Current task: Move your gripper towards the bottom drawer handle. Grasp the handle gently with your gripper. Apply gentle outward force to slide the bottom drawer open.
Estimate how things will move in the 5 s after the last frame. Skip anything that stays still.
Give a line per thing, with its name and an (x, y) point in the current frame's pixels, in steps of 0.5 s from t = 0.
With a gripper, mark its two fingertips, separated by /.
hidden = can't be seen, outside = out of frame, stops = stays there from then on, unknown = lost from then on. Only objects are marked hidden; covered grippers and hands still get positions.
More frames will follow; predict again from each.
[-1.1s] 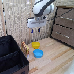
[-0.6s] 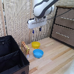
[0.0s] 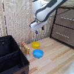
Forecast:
gripper: (43, 30)/(38, 33) (45, 29)/(41, 33) (48, 27)/(44, 32) (49, 27)/(46, 33) (50, 30)/(48, 36) (53, 32)/(52, 38) (59, 32)/(57, 37) (63, 32)/(61, 38) (64, 33)/(63, 38) (64, 35)/(64, 38) (64, 35)/(63, 36)

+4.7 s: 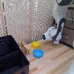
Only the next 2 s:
brown fabric drawer with metal handle: (65, 35) (63, 36) (61, 37) (60, 37) (60, 37)
gripper: (64, 35)/(64, 37) (62, 36)/(62, 36) (56, 38)/(55, 39) (53, 38)/(53, 40) (52, 34)/(51, 38)

